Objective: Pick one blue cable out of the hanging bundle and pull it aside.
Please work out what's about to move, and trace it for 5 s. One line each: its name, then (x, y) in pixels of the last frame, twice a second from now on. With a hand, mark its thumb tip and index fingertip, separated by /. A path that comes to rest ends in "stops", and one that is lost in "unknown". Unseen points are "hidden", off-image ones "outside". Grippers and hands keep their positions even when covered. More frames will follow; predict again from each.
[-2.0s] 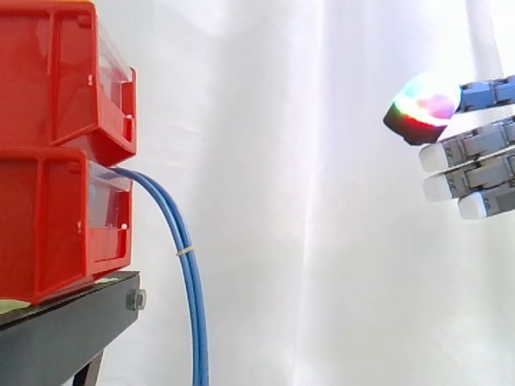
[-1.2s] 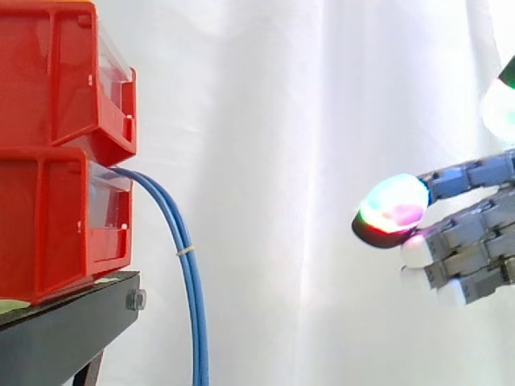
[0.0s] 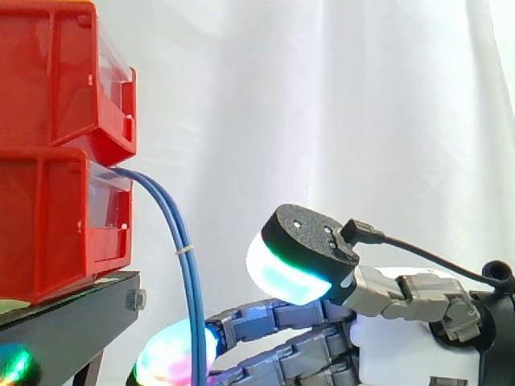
blue cable: (188, 249) (191, 249) (202, 247) (218, 239) (240, 228) (250, 223) (262, 217) (276, 210) (280, 205) (282, 202) (282, 199)
blue cable: (186, 251) (188, 250) (199, 248) (216, 241) (239, 230) (248, 225) (262, 217) (278, 208) (283, 204) (286, 200) (286, 199)
blue cable: (183, 255) (184, 254) (195, 250) (212, 243) (234, 232) (242, 226) (252, 219) (264, 211) (269, 206) (273, 202) (271, 202)
thin yellow tape strip: (185, 251) (186, 244) (192, 232) (202, 217) (215, 199) (221, 195) (227, 186) (235, 175) (238, 169) (240, 164) (246, 164)
robot hand with glowing fingertips: (259, 273)/(153, 350) (248, 301)/(159, 364) (226, 253)/(160, 299) (226, 215)/(167, 262) (234, 186)/(183, 222) (236, 189)/(193, 213) (241, 184)/(206, 203) (248, 174)/(220, 191) (250, 168)/(225, 184) (251, 163)/(227, 179) (259, 163)/(228, 176)

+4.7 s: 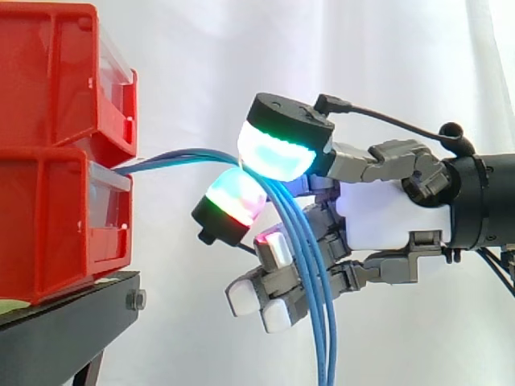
blue cable: (282, 200) (282, 198) (289, 198) (295, 190) (294, 189) (292, 190) (290, 191) (293, 191) (297, 194) (305, 205) (315, 205)
blue cable: (287, 199) (286, 199) (292, 199) (307, 194) (306, 192) (299, 193) (293, 193) (301, 198) (308, 204) (313, 211) (324, 209)
blue cable: (274, 201) (268, 203) (279, 203) (287, 196) (282, 194) (273, 195) (265, 195) (272, 197) (278, 199) (277, 203) (271, 206)
thin yellow tape strip: (241, 162) (250, 166) (250, 165) (260, 162) (261, 163) (258, 164) (256, 165) (259, 166) (262, 169) (262, 177) (258, 179)
robot hand with glowing fingertips: (252, 161)/(229, 177) (263, 164)/(228, 176) (256, 162)/(235, 177) (260, 155)/(244, 170) (261, 155)/(242, 169) (259, 156)/(238, 169) (258, 157)/(233, 169) (261, 159)/(237, 169) (270, 167)/(241, 172) (293, 191)/(243, 179) (288, 178)/(241, 181)

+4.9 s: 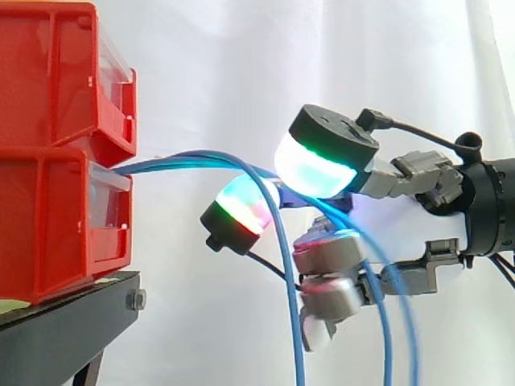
blue cable: (315, 205) (315, 207) (315, 209) (315, 211) (318, 208) (317, 209) (309, 227) (302, 239) (302, 236) (307, 230) (310, 215)
blue cable: (325, 208) (318, 210) (310, 212) (303, 213) (301, 213) (270, 228) (229, 240) (218, 237) (216, 237) (218, 237) (221, 235)
blue cable: (272, 205) (267, 207) (262, 210) (257, 212) (250, 216) (237, 223) (208, 240) (189, 249) (186, 250) (187, 249) (192, 248)
thin yellow tape strip: (259, 178) (254, 183) (249, 188) (245, 194) (245, 208) (242, 228) (237, 252) (232, 262) (231, 262) (232, 261) (234, 256)
robot hand with glowing fingertips: (288, 179)/(240, 179) (286, 174)/(244, 185) (283, 169)/(248, 191) (281, 165)/(252, 197) (293, 181)/(262, 196) (297, 195)/(269, 198) (297, 224)/(273, 224) (297, 242)/(272, 240) (294, 235)/(271, 236) (292, 222)/(273, 228) (295, 206)/(277, 212)

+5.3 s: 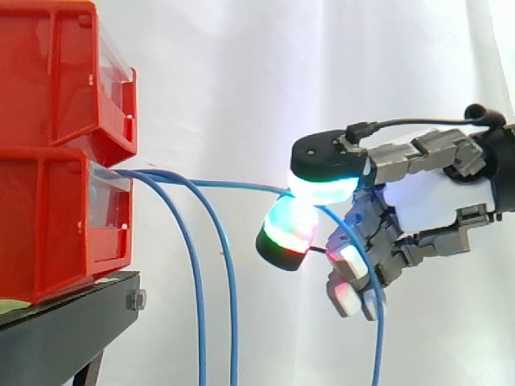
blue cable: (311, 201) (322, 194) (334, 194) (332, 194) (329, 195) (327, 194) (332, 193) (334, 193) (335, 194) (331, 192) (341, 195)
blue cable: (221, 233) (231, 228) stops
thin yellow tape strip: (235, 256) (248, 257) (246, 258) stops
robot hand with glowing fingertips: (303, 195)/(286, 202) (321, 191)/(304, 199) (329, 177)/(310, 196) (319, 180)/(311, 197) (323, 186)/(311, 199) (333, 199)/(312, 199) (328, 172)/(312, 197) (333, 182)/(313, 197) (338, 191)/(313, 197) (316, 159)/(314, 196) (332, 179)/(316, 193)

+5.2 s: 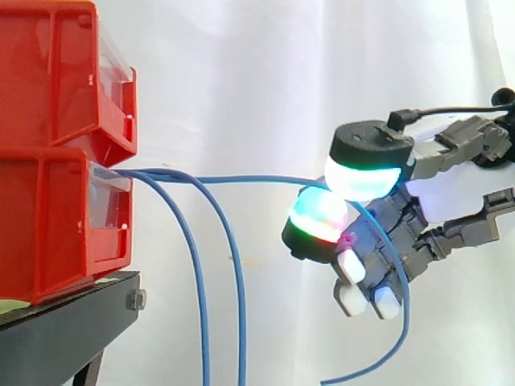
blue cable: (344, 196) (339, 187) (340, 191) (338, 187) (336, 184) (336, 183) (335, 182) (338, 188) (354, 183) (352, 169) (349, 154)
thin yellow tape strip: (244, 261) (247, 260) (245, 260) (244, 260) (245, 260) (246, 260) (245, 261) (246, 260) (249, 261) (251, 256) (252, 251)
robot hand with glowing fingertips: (339, 187)/(316, 192) (332, 165)/(317, 190) (323, 179)/(318, 193) (325, 175)/(319, 188) (332, 174)/(320, 185) (331, 161)/(320, 184) (338, 166)/(320, 183) (340, 180)/(324, 188) (352, 175)/(340, 185) (352, 162)/(339, 171) (352, 150)/(338, 157)

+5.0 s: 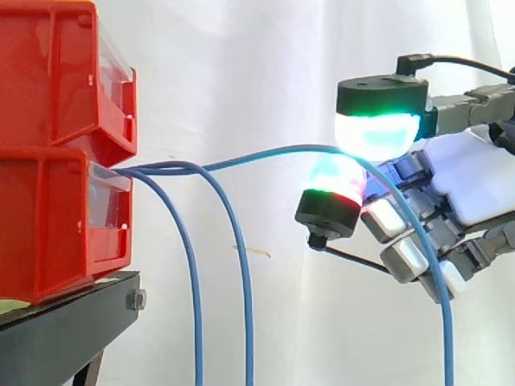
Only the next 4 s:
blue cable: (349, 154) (342, 147) (342, 148) (344, 150) (351, 154) (352, 154) (356, 156) (361, 159) (365, 160)

